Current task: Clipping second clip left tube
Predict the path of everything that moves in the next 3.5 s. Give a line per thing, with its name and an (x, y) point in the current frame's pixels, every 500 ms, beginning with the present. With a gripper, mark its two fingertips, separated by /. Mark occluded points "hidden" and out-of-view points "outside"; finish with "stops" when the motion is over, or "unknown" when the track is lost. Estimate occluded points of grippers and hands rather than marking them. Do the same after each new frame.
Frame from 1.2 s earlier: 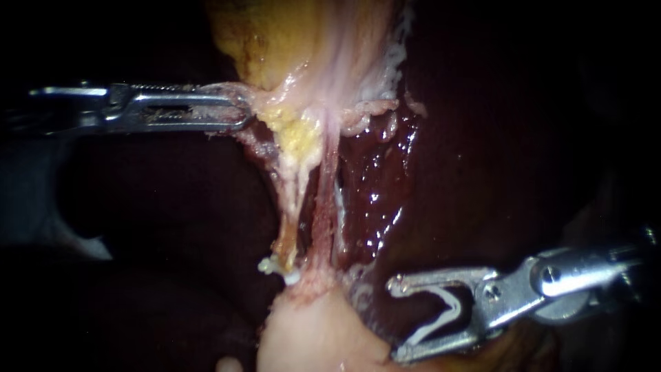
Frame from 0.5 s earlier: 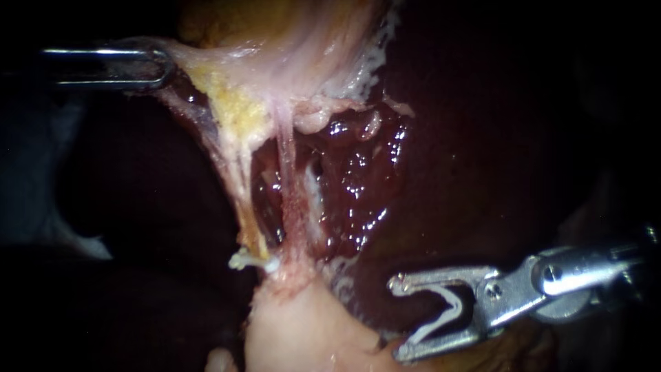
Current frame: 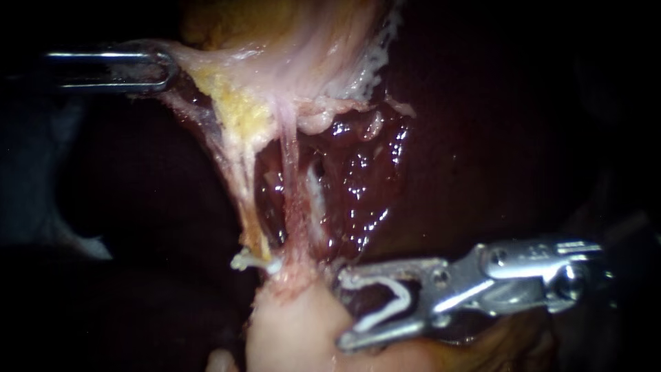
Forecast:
white surgical clip: (384, 303) (332, 263) (298, 244) (276, 254) (254, 263) (241, 285) (236, 288) hidden
right gripper: (340, 277)/(340, 343) (296, 241)/(289, 301) (266, 225)/(257, 281) (243, 236)/(236, 291) (220, 247)/(215, 302) (205, 272)/(200, 324) (194, 281)/(193, 315) (190, 286)/(190, 300)

